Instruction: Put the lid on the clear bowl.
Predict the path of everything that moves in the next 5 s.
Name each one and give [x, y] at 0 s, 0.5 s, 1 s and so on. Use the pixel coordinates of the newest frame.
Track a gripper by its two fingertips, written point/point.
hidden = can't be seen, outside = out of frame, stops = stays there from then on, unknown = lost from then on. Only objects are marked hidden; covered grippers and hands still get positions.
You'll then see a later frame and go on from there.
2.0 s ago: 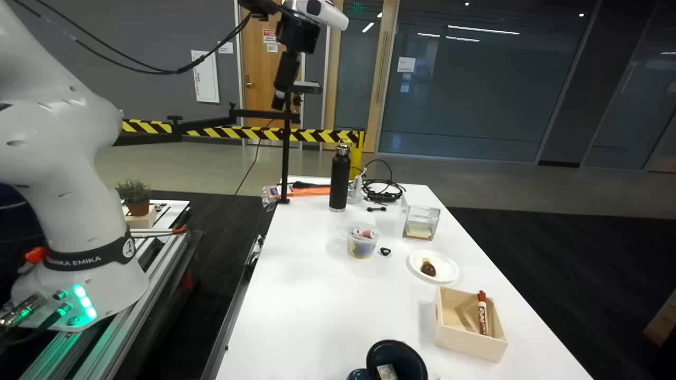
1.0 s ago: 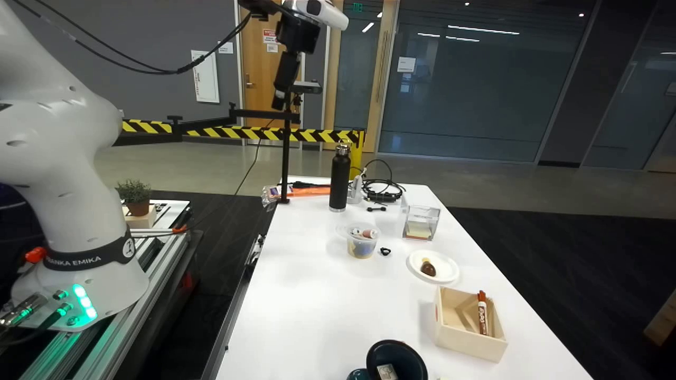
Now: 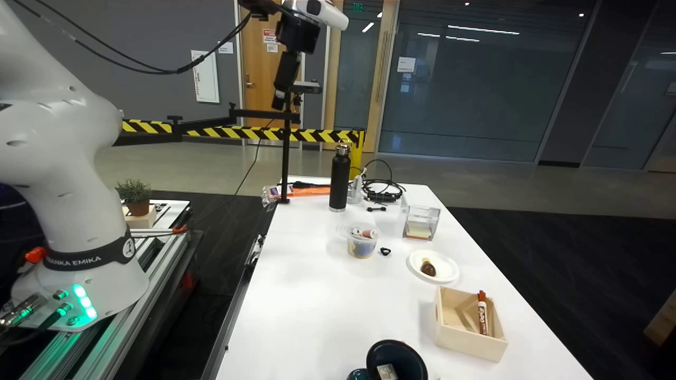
gripper: [278, 109]/[284, 103] [278, 109]/[284, 103] [307, 105]/[307, 98] [337, 115]/[324, 109] [345, 128]/[323, 124] [349, 133]/[326, 128] [368, 139]/[346, 134] [380, 155]/[357, 149] [382, 175]/[359, 168] [382, 200]/[360, 192] [389, 219]/[366, 212]

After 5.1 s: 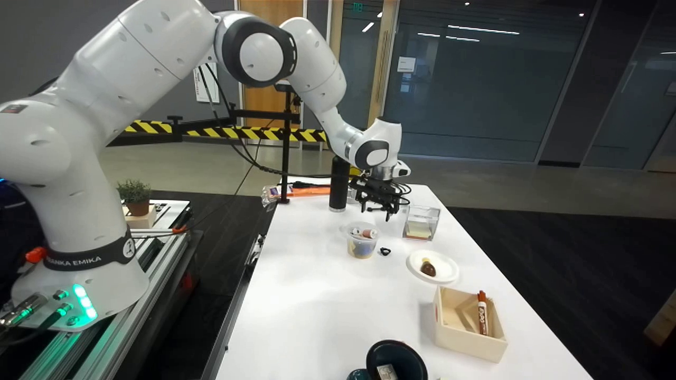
gripper: [388, 220]/[365, 212] [384, 222]/[362, 215] [381, 229]/[358, 222] [372, 234]/[349, 226] [366, 236]/[344, 228] [365, 236]/[343, 228] [362, 232]/[339, 225] [361, 235]/[339, 227] [367, 224]/[345, 217] [362, 216]/[339, 210] [345, 225]/[323, 218]

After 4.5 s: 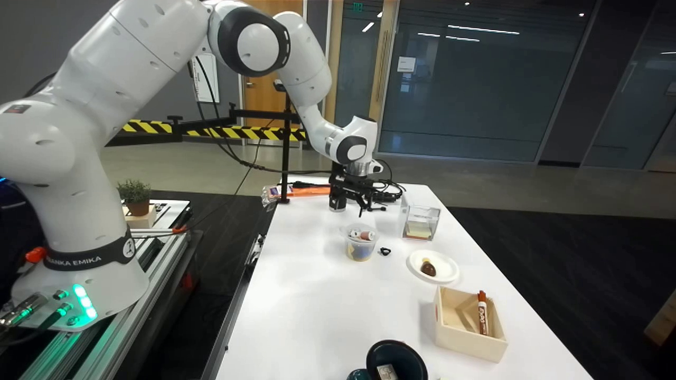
gripper: [361, 216]/[338, 210] [344, 226]/[322, 218] [340, 226]/[318, 219] [339, 226]/[316, 220] [344, 230]/[322, 226] [343, 231]/[327, 228] [336, 230]/[333, 230] [335, 230]/[335, 230] [344, 215]/[344, 215] [347, 210]/[340, 209] [349, 217]/[330, 214]

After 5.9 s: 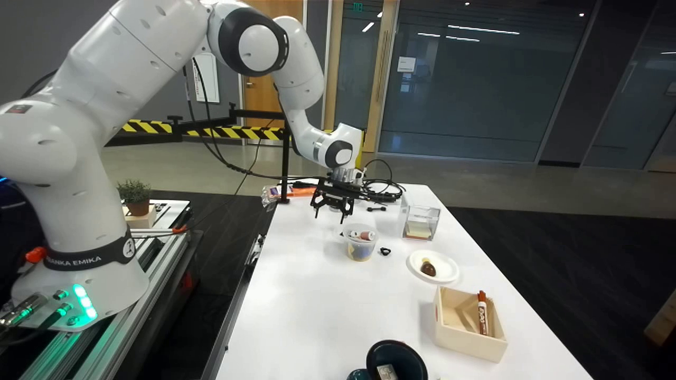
clear lid with black-and-white tag: [349, 234] [347, 233] [345, 232] [345, 230] [347, 228] [351, 224] [362, 215] [366, 206] [367, 203] [365, 213] [364, 220]
gripper: [342, 223]/[319, 218] [337, 231]/[315, 226] [340, 231]/[323, 228] [332, 228]/[328, 228] [333, 227]/[330, 227] [339, 223]/[336, 223] [351, 211]/[348, 211] [354, 203]/[351, 203] [355, 200]/[351, 200] [353, 209]/[349, 208] [351, 214]/[348, 213]

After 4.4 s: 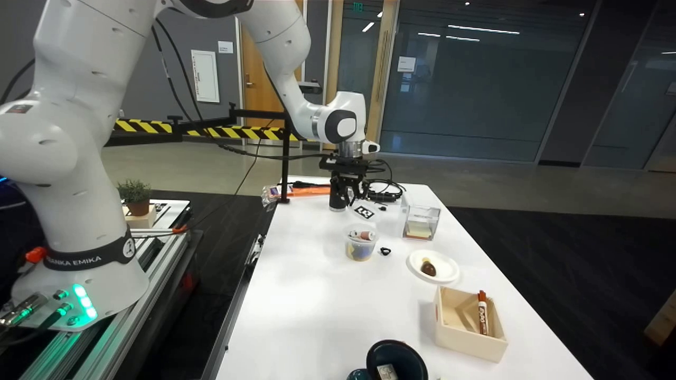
clear lid with black-and-white tag: [365, 211] [364, 219] [360, 223] [355, 227] [355, 229] [356, 231] [357, 230] [358, 228] stops
gripper: [353, 207]/[350, 206] [353, 213]/[350, 213] [340, 216]/[337, 215] [341, 220]/[338, 220] [343, 221]/[341, 221] [342, 225]/[339, 225] [343, 226]/[340, 225] [345, 224]/[342, 223] stops

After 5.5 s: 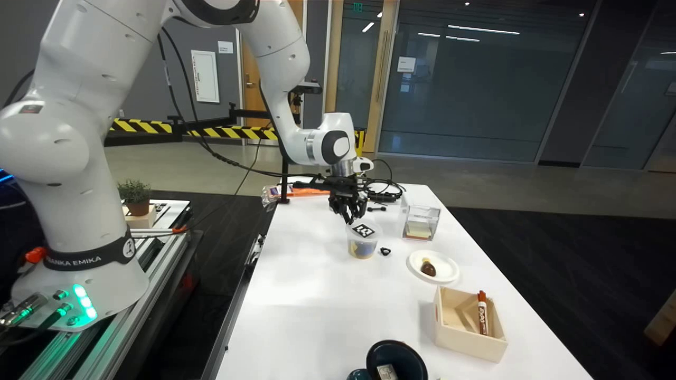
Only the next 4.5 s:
gripper: [353, 225]/[350, 225] [352, 225]/[349, 225] [352, 225]/[346, 224] [357, 226]/[338, 223] [359, 224]/[337, 219] [367, 220]/[344, 216] [365, 221]/[343, 216] [357, 221]/[335, 216] [350, 221]/[329, 216] [350, 220]/[329, 214]

